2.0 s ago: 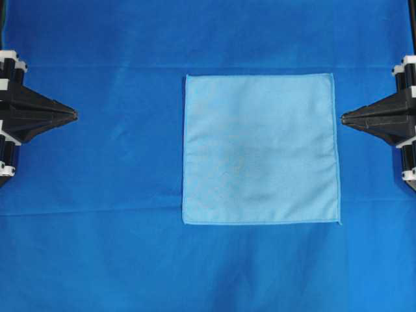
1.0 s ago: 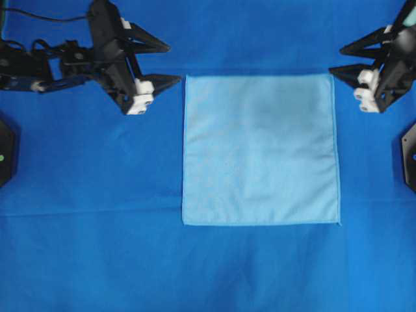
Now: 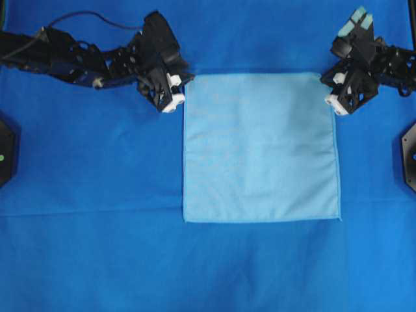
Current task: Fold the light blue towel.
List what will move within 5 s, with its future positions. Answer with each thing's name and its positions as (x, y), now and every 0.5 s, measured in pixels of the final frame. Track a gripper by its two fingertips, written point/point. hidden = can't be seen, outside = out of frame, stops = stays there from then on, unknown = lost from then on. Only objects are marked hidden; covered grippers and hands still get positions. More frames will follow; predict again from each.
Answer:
light blue towel: (261, 148) (261, 146) (263, 139) (263, 156) (264, 173) (264, 175) stops
robot's left gripper: (188, 67)/(195, 81) (189, 76)/(191, 80) (192, 62)/(194, 66) (194, 105)/(195, 110) (190, 171)/(190, 176) (191, 192)/(190, 197) (194, 193)/(193, 198) (199, 174)/(193, 211) (201, 127)/(201, 162) (199, 128)/(200, 159) (196, 139)/(196, 150)
robot's right gripper: (322, 83)/(331, 72) (323, 76)/(330, 67) (330, 69)/(338, 61) (333, 110)/(339, 101) (335, 168)/(339, 158) (336, 193)/(339, 183) (333, 201)/(336, 189) (334, 208)/(341, 174) (333, 151)/(348, 119) (324, 151)/(338, 121) (327, 142)/(333, 130)

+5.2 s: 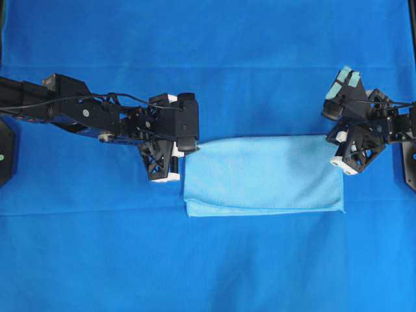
light blue towel: (264, 176) (258, 170) (256, 146) (257, 130) (270, 117) (288, 118) (305, 122) (323, 126) (303, 129) (274, 131) (252, 132)
robot's left gripper: (194, 142)/(195, 148) (189, 144)/(189, 150) (178, 130)/(178, 137) (179, 126)/(178, 133) (211, 171)/(209, 179) (258, 190)/(256, 198) (289, 194)/(288, 202) (343, 206)/(341, 214) (269, 198)/(268, 205) (234, 196)/(233, 202) (238, 192)/(237, 214)
robot's right gripper: (327, 141)/(333, 131) (323, 133)/(328, 123) (331, 120)/(337, 108) (335, 107)/(341, 95) (326, 44)/(335, 33) (274, 15)/(282, 4) (279, 15)/(288, 4) (324, 31)/(334, 21) (267, 48)/(273, 38) (234, 47)/(240, 37) (232, 51)/(238, 40)

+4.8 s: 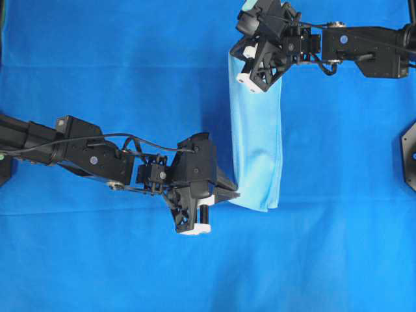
light blue towel: (256, 133) (247, 132) (242, 132) (242, 132) (242, 132) (242, 132) (242, 132) (242, 130) (243, 119) (244, 108) (244, 113)
robot's left gripper: (236, 197)/(236, 204) (238, 191)/(235, 231) (219, 156)/(216, 200) (169, 93)/(170, 138) (159, 95)/(161, 137) (191, 64)/(199, 103) (211, 44)/(223, 76) (217, 53)/(226, 75) (219, 61)/(221, 67) (223, 40)/(225, 46) (223, 34)/(226, 40)
robot's right gripper: (232, 51)/(238, 40) (226, 64)/(244, 32) (257, 68)/(275, 32) (316, 97)/(328, 55) (317, 118)/(325, 77) (305, 81)/(322, 48) (275, 69)/(293, 40) (267, 74)/(283, 49) (273, 67)/(280, 57) (283, 48)/(291, 37) (284, 36)/(293, 25)

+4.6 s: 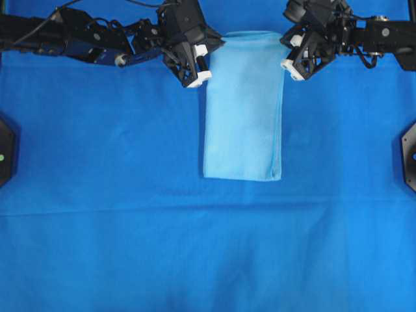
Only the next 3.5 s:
light blue towel: (244, 107) (244, 115) (244, 123) (244, 137) stops
robot's left gripper: (225, 36)/(227, 42) (223, 38)/(225, 44) (221, 84)/(221, 90) (211, 137)/(211, 144) (211, 152)/(211, 158) (212, 145)/(211, 166) (206, 126)/(203, 161) (157, 117)/(155, 154)
robot's right gripper: (284, 44)/(292, 33) (284, 36)/(293, 26) (290, 83)/(297, 71) (284, 134)/(290, 122) (278, 152)/(284, 139) (266, 168)/(279, 135) (278, 140)/(291, 102) (331, 127)/(341, 85)

